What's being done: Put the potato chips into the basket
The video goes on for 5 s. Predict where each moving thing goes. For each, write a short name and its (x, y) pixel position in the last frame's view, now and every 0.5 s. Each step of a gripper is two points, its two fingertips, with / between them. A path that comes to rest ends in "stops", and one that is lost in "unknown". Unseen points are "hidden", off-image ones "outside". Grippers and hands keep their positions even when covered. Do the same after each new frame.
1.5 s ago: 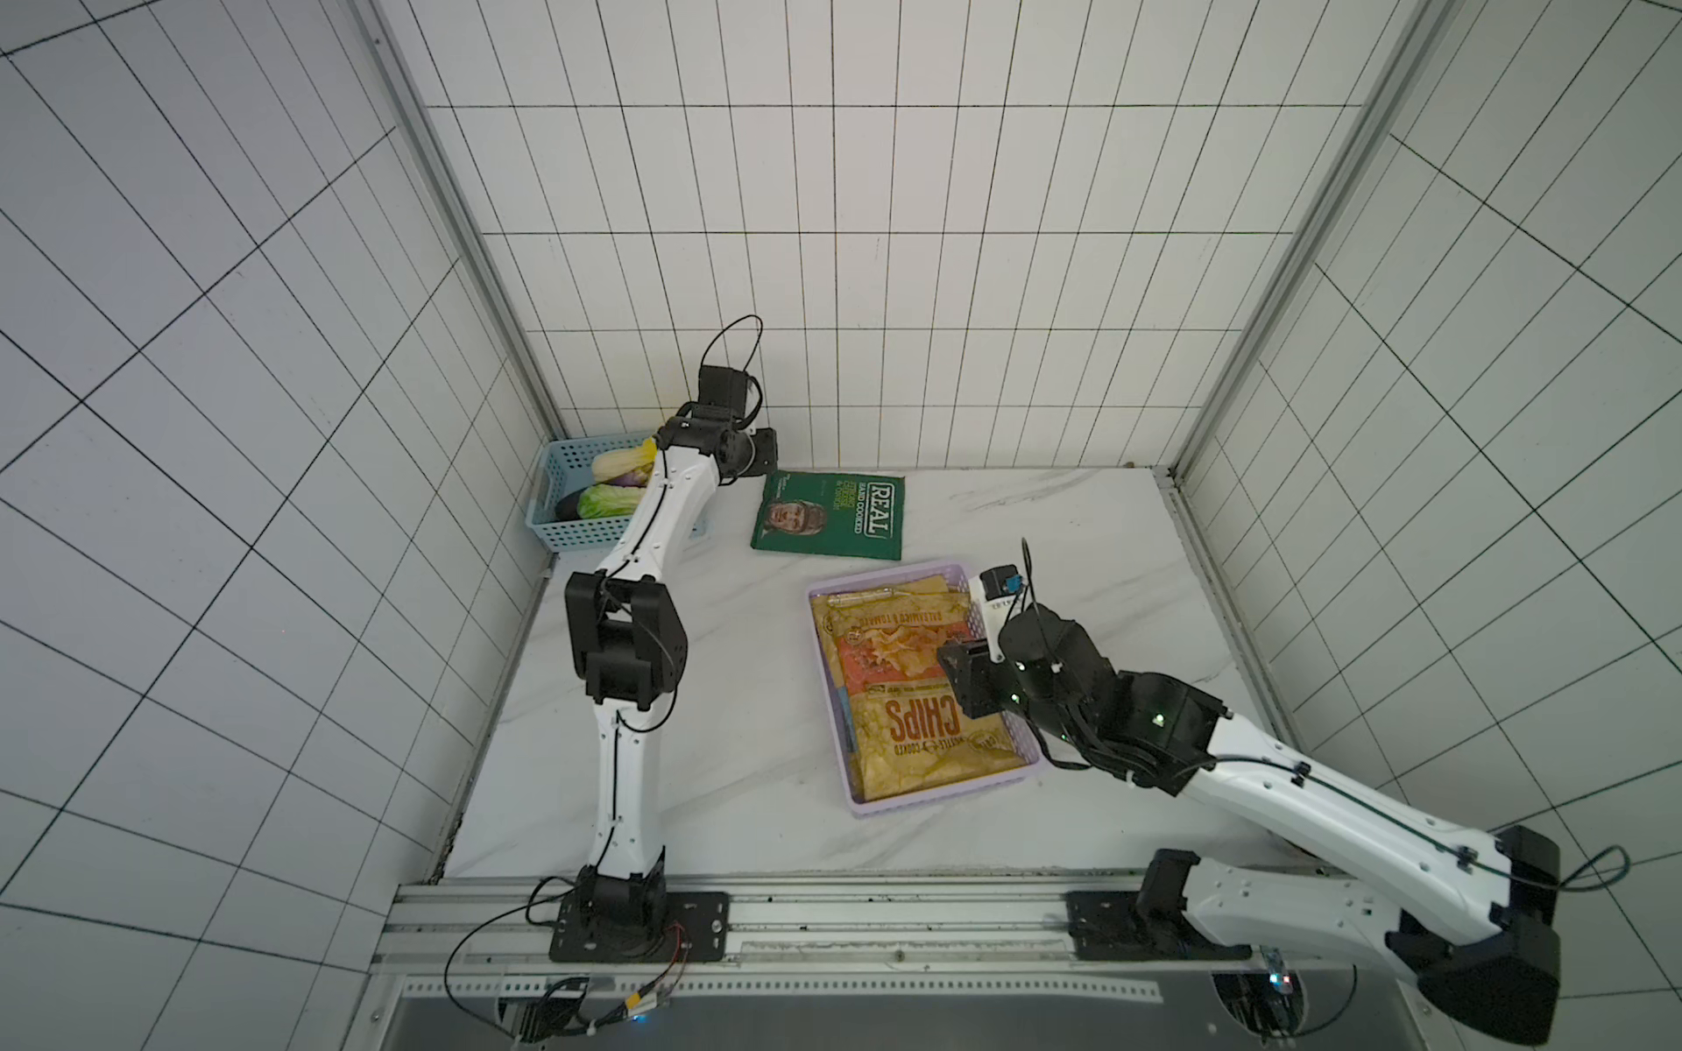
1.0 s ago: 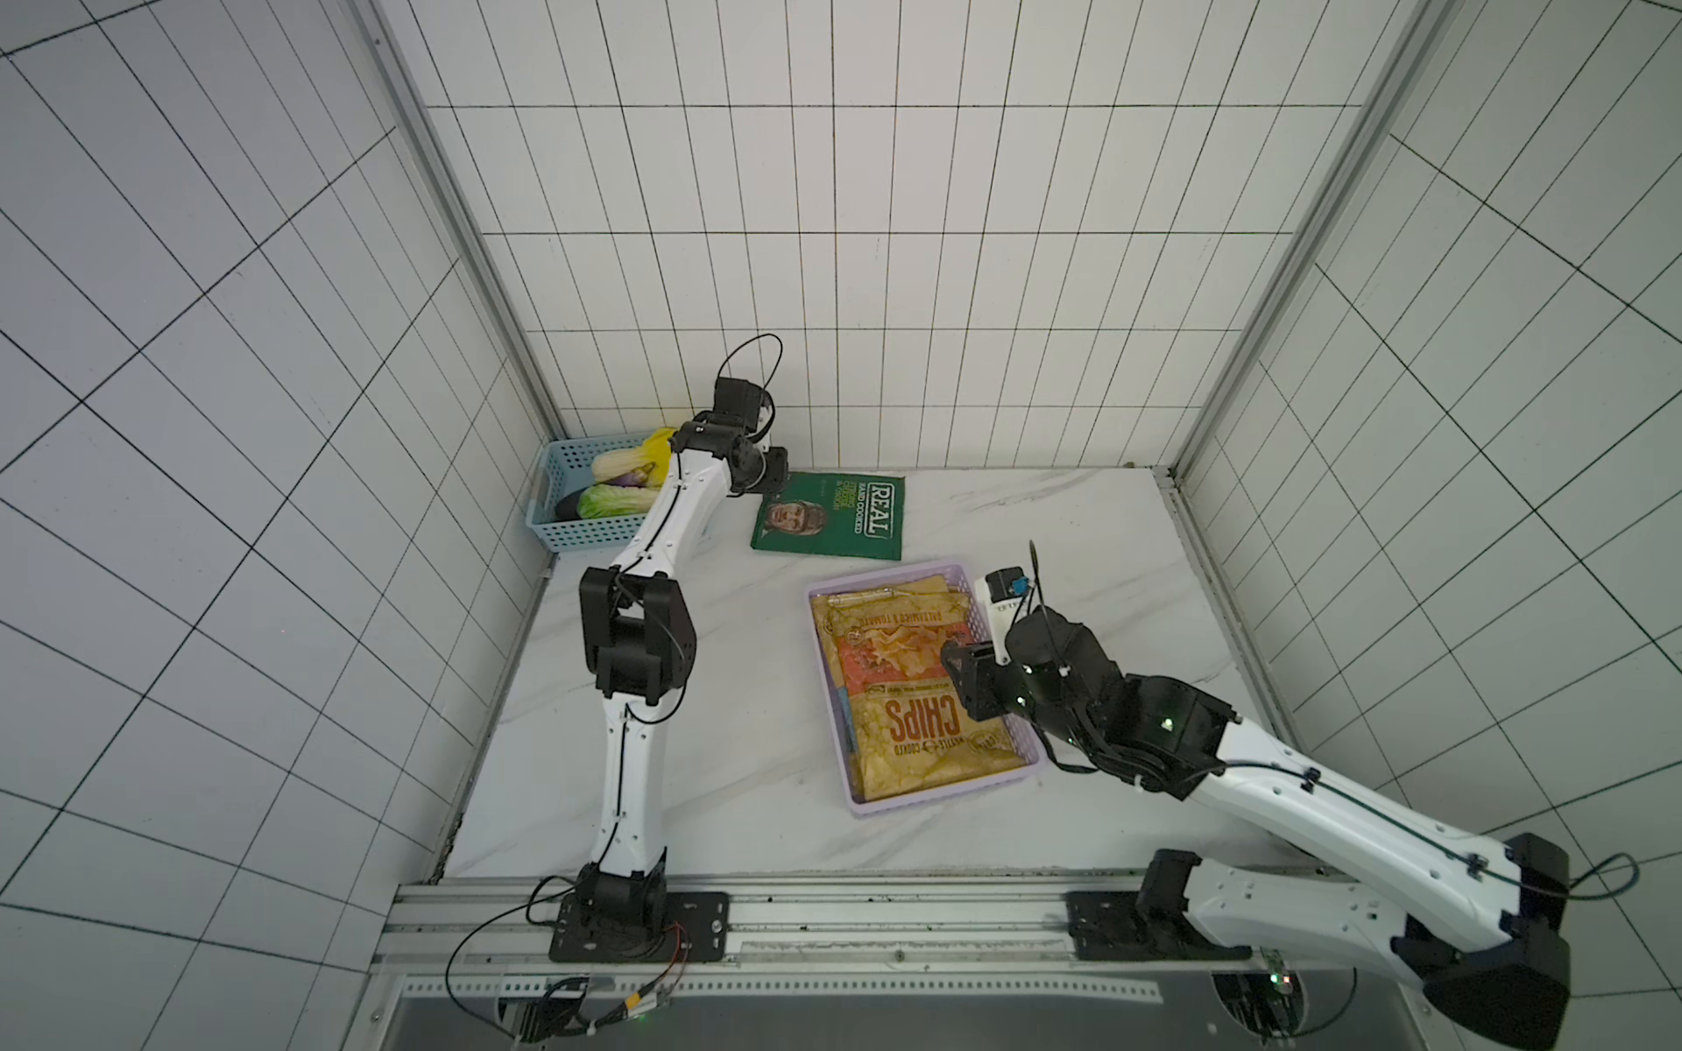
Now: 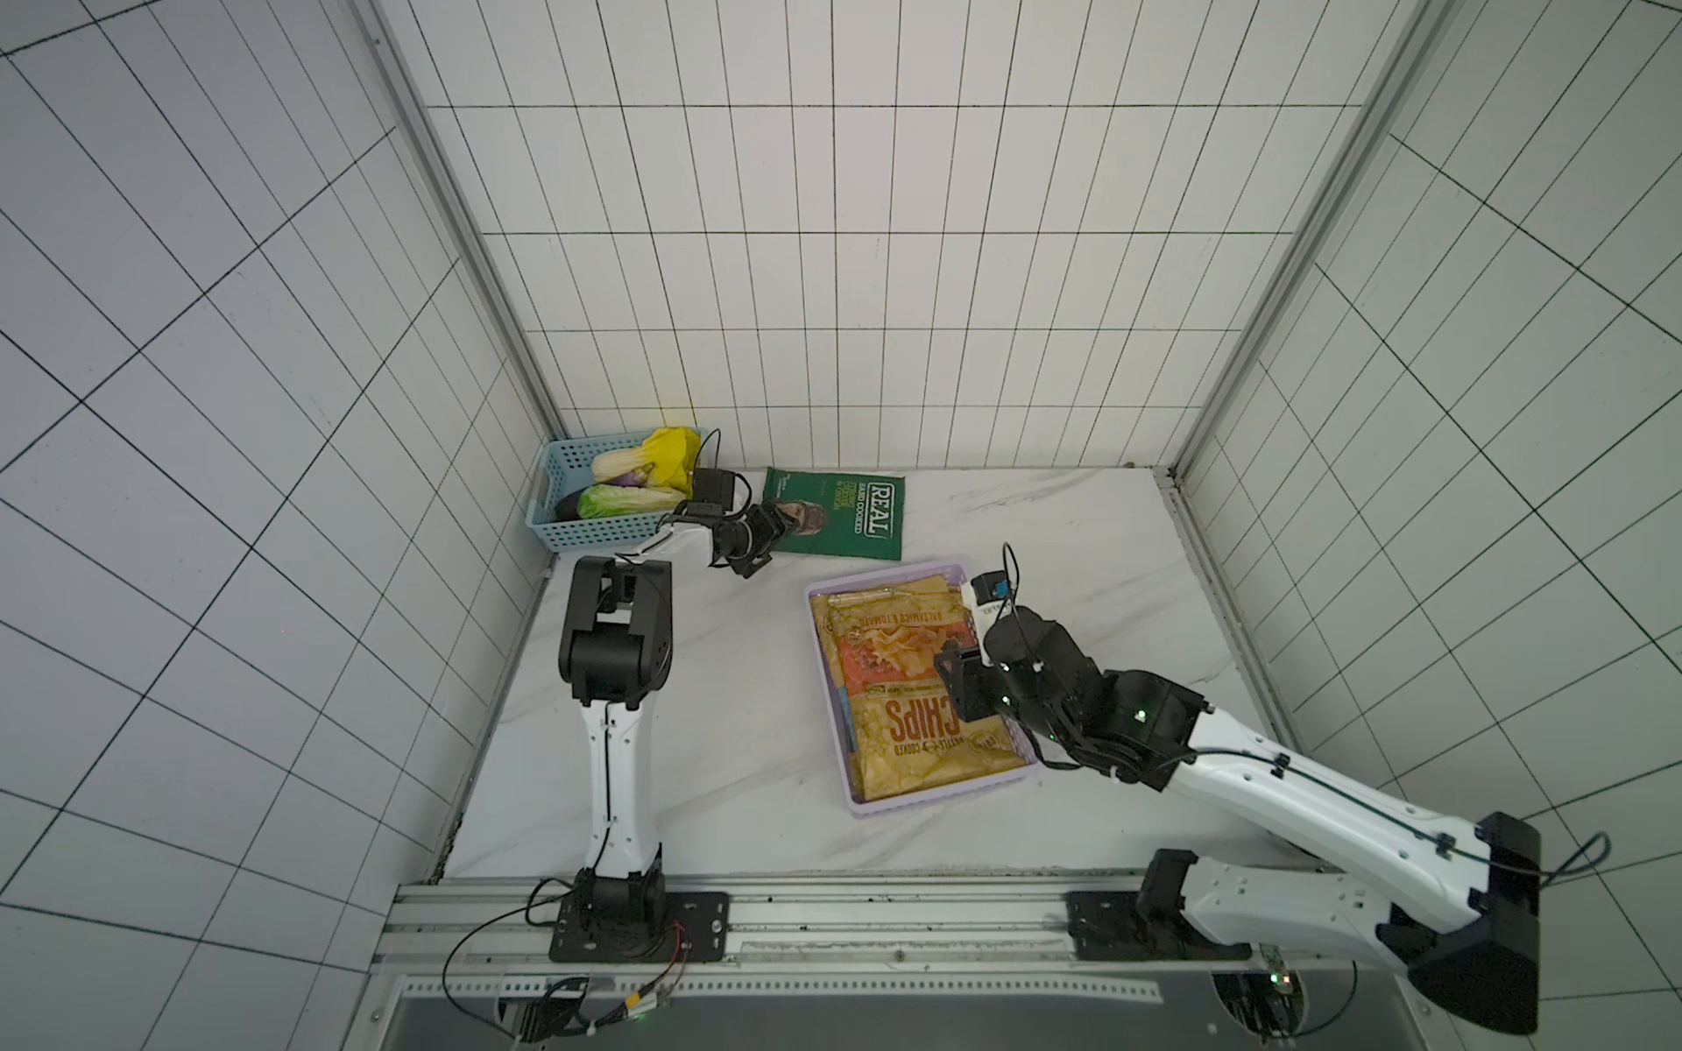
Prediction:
green potato chip bag: (831, 512) (834, 510) (838, 507) (839, 504) (840, 501) (838, 491) (835, 467) (847, 465) (911, 553) (962, 623) (964, 610)
robot's left gripper: (771, 555)/(798, 526) (780, 539)/(802, 509) (793, 527)/(800, 517) (797, 513)/(798, 511) (799, 489)/(800, 488) (808, 449)/(809, 448) (825, 414)/(826, 414) (838, 392)/(839, 391) (922, 503)/(924, 503) (979, 566)/(980, 566) (974, 551)/(975, 551)
robot's right gripper: (936, 661)/(960, 655) (935, 662)/(959, 656) (936, 665)/(961, 659) (934, 670)/(958, 665) (935, 670)/(959, 664) (942, 666)/(967, 660) (951, 661)/(977, 656) (976, 644)/(1009, 642) (1023, 650)/(1055, 650) (1076, 677)/(1110, 679) (1079, 682)/(1114, 684)

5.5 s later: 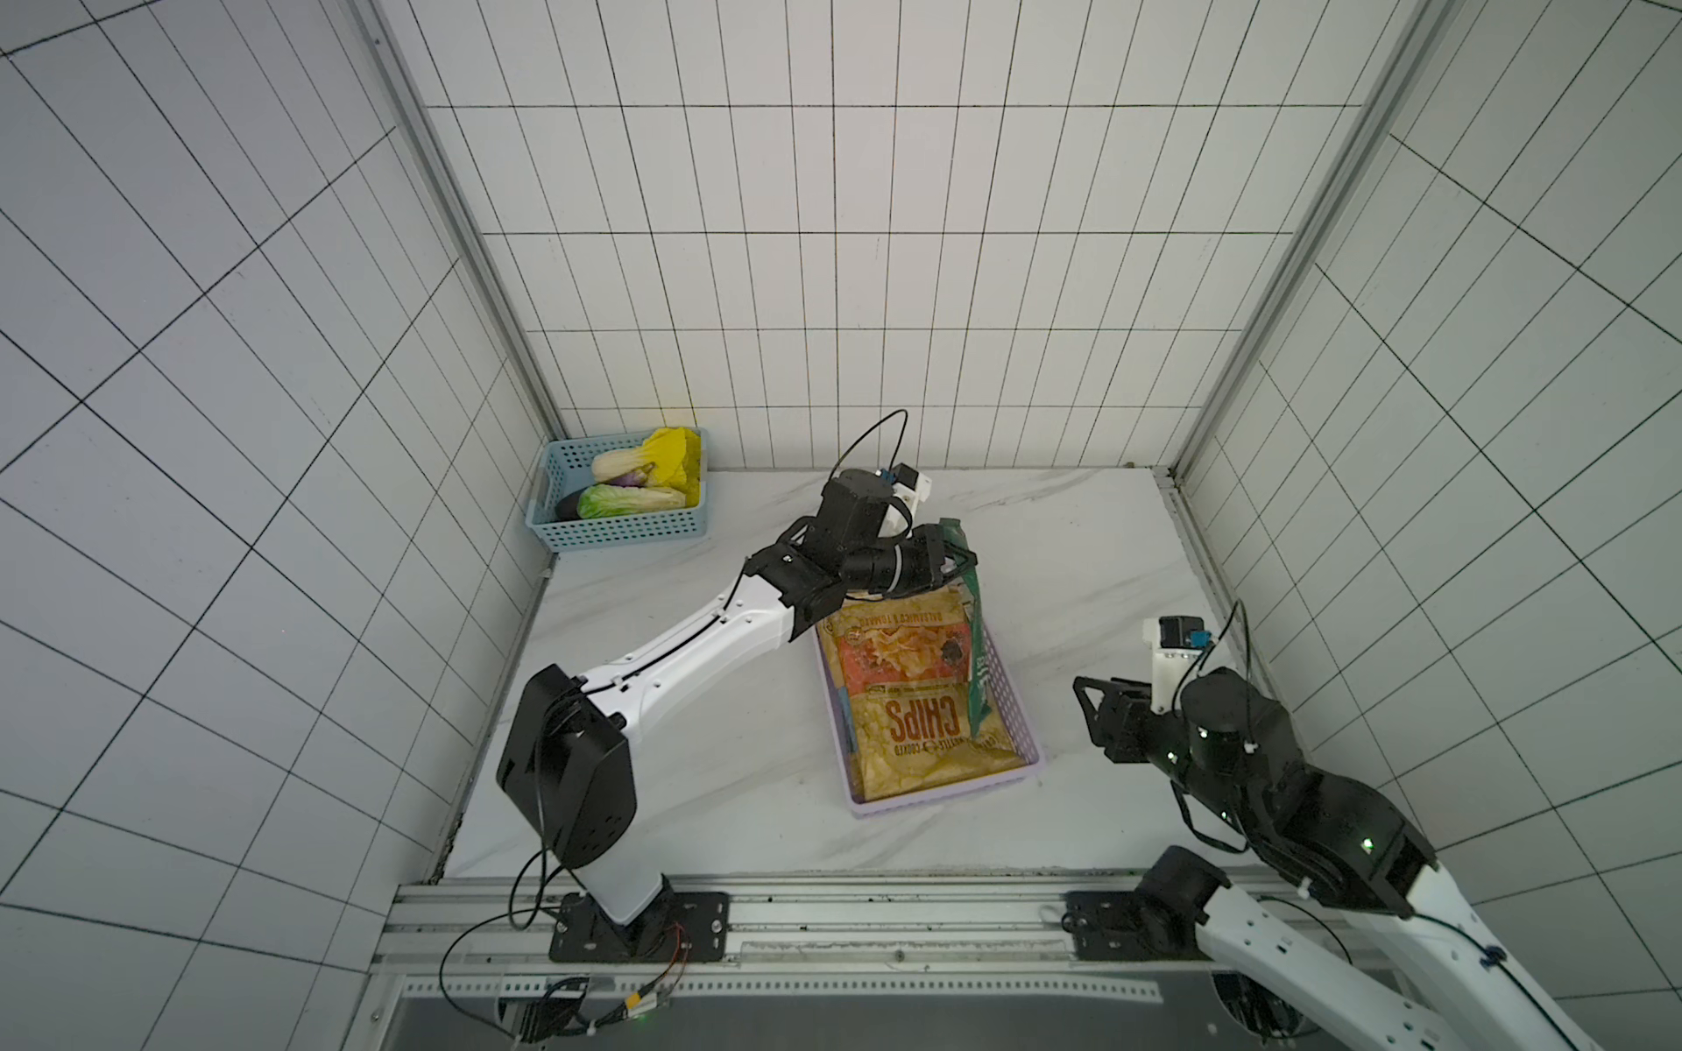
green potato chip bag: (970, 623) (944, 646) (916, 648) (907, 652) (907, 652) (907, 652) (907, 652) (907, 652) (913, 651) (911, 661) (905, 676)
robot's left gripper: (971, 561)/(973, 560) (943, 587)/(944, 586) (854, 593)/(871, 591) (736, 558)/(801, 562) (669, 626)/(739, 642) (640, 632)/(712, 638) stops
robot's right gripper: (1075, 682)/(1110, 683) (1068, 680)/(1102, 681) (1016, 672)/(1049, 672) (974, 688)/(1009, 686) (865, 716)/(899, 699) (861, 729)/(893, 710) (853, 732)/(883, 715) (867, 732)/(894, 718) (892, 727)/(896, 725) (913, 737)/(915, 737) (891, 766)/(893, 765)

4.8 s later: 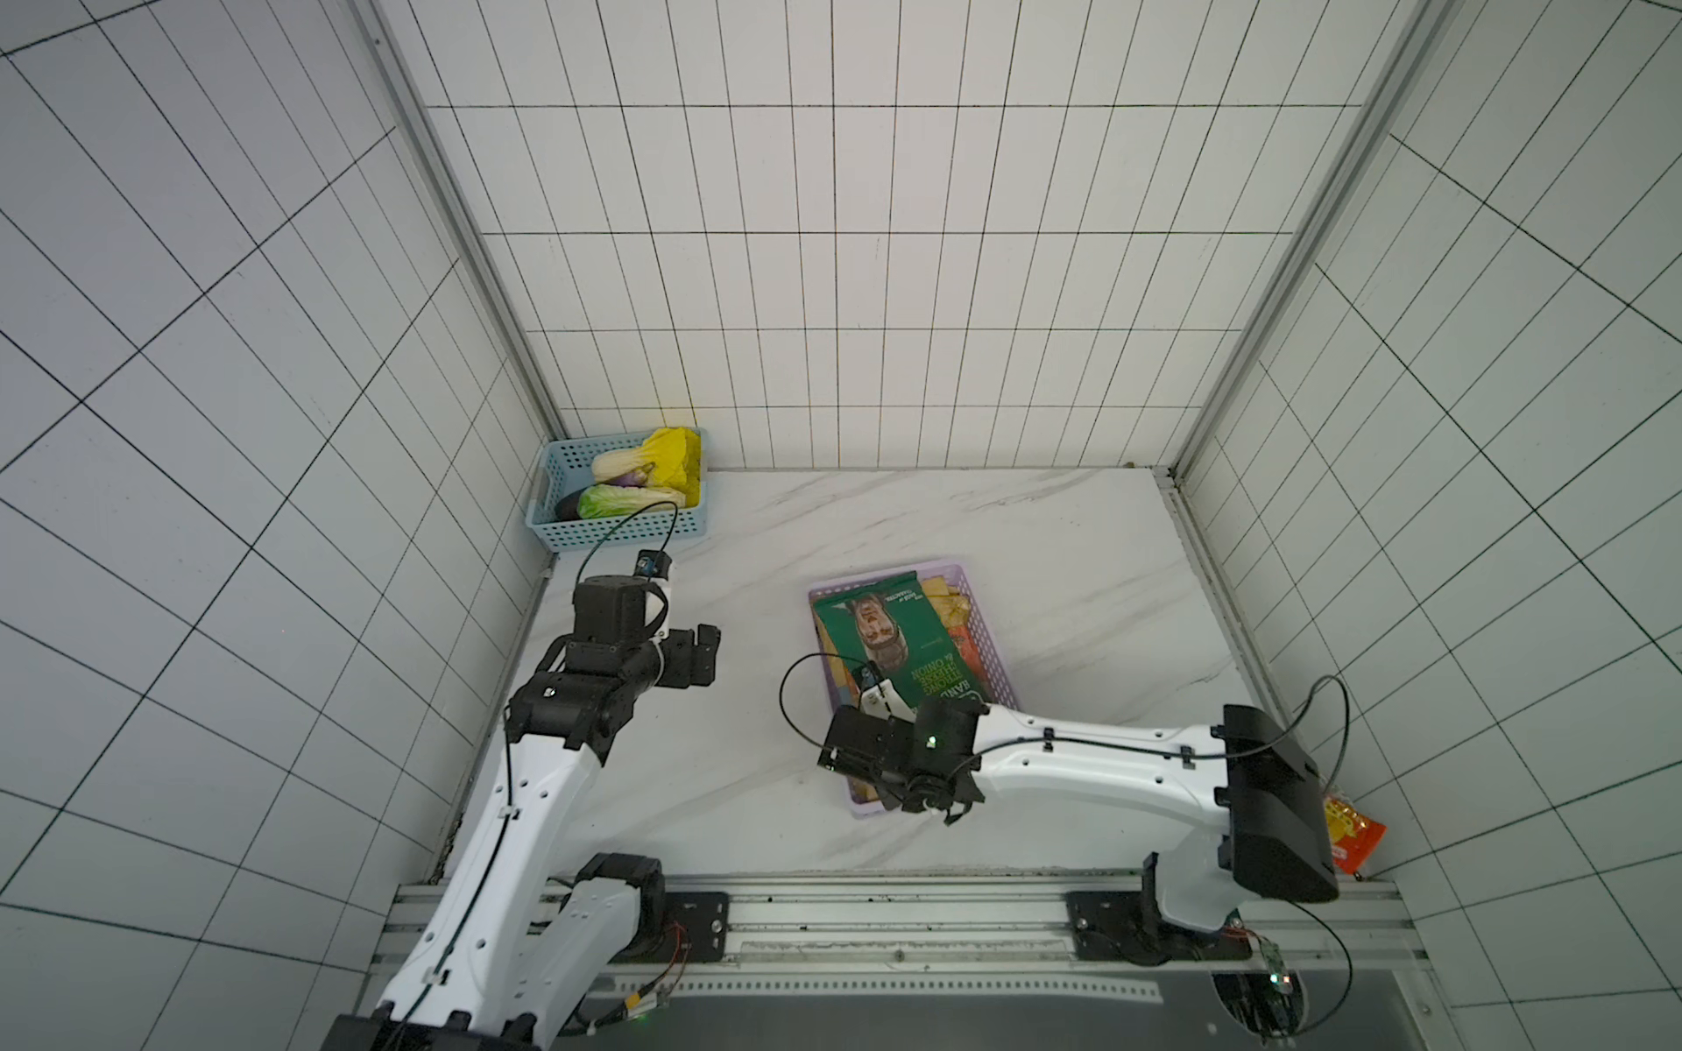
robot's right gripper: (905, 751)/(906, 750) (877, 773)/(904, 756) (930, 632)/(961, 632) (919, 607)/(938, 609) (912, 604)/(925, 607) (907, 598)/(920, 601) (915, 600)/(916, 600) (934, 588)/(935, 588) (903, 598)/(920, 600) stops

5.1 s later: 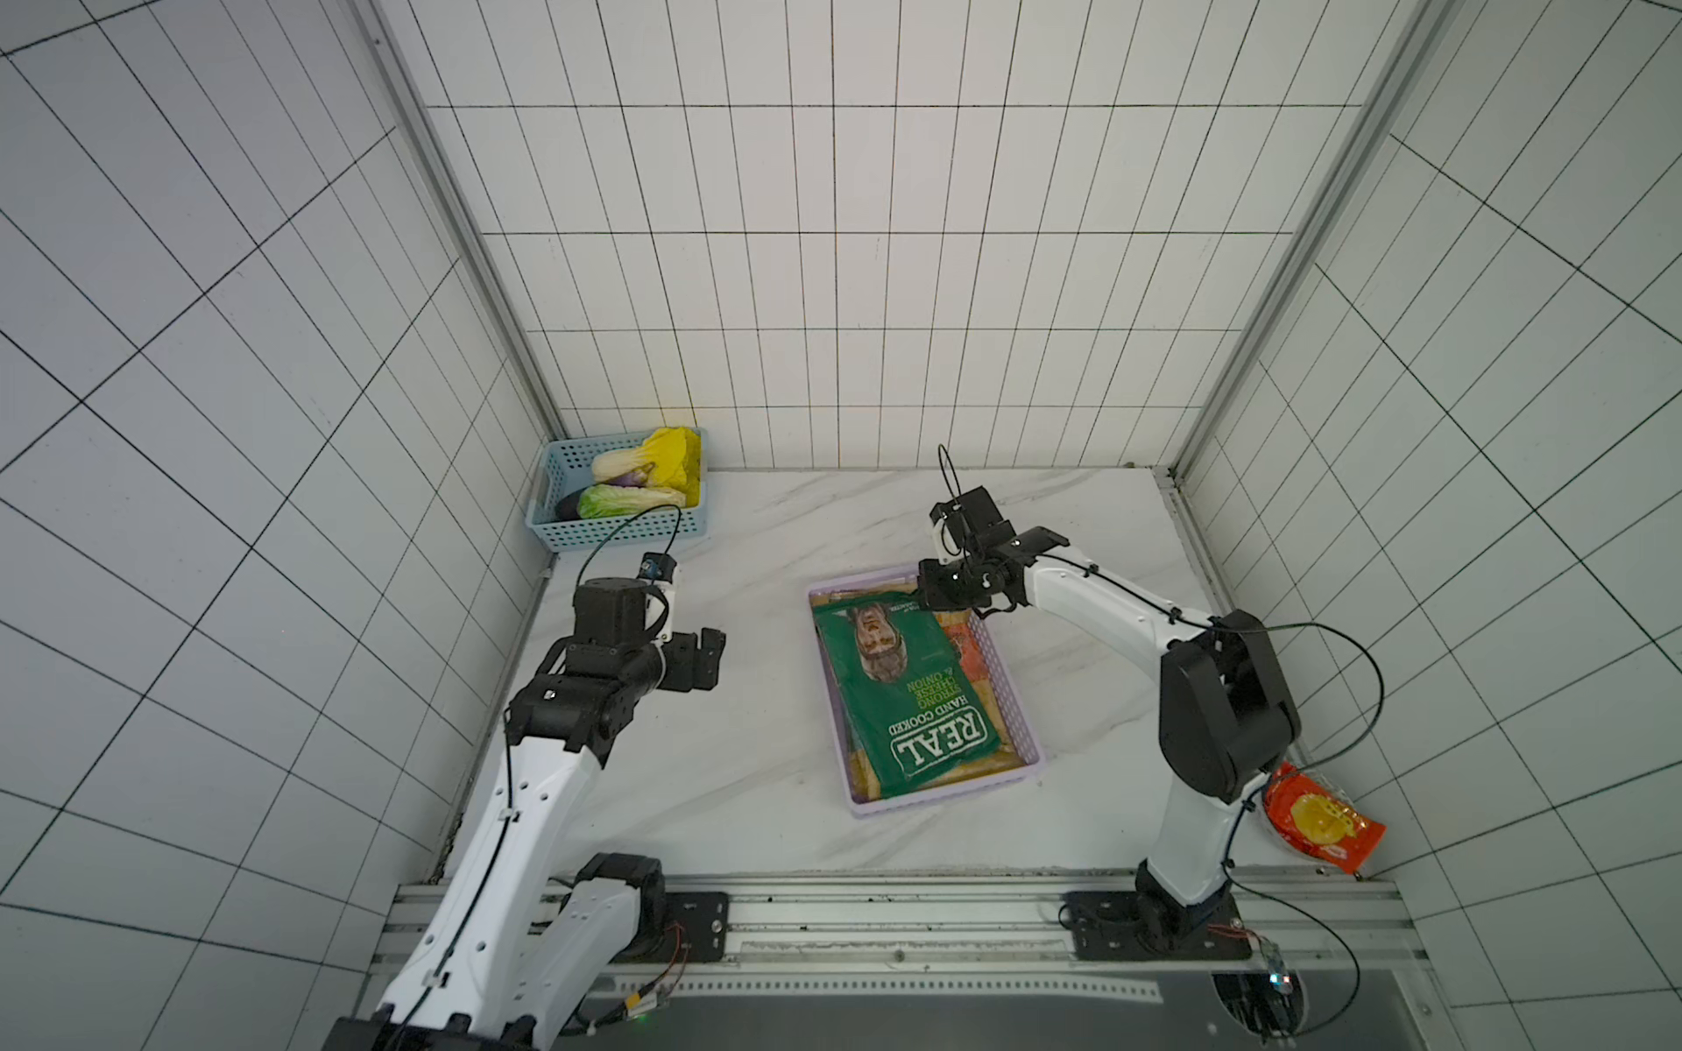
robot's left gripper: (647, 633)/(717, 641) (647, 633)/(717, 641) (647, 633)/(717, 641) (647, 633)/(717, 641) (646, 633)/(717, 641) (645, 632)/(716, 640) (647, 607)/(718, 617) (674, 635)/(736, 639) (648, 607)/(710, 601) (634, 592)/(696, 581) (635, 592)/(696, 582)
robot's right gripper: (922, 595)/(923, 595) (946, 593)/(947, 593) (943, 590)/(972, 588) (877, 579)/(880, 579) (848, 604)/(851, 604) (849, 555)/(870, 553) (986, 603)/(1027, 599) (1046, 656)/(1118, 655) (1094, 635)/(1177, 630) (1098, 619)/(1170, 622) (1096, 610)/(1162, 617)

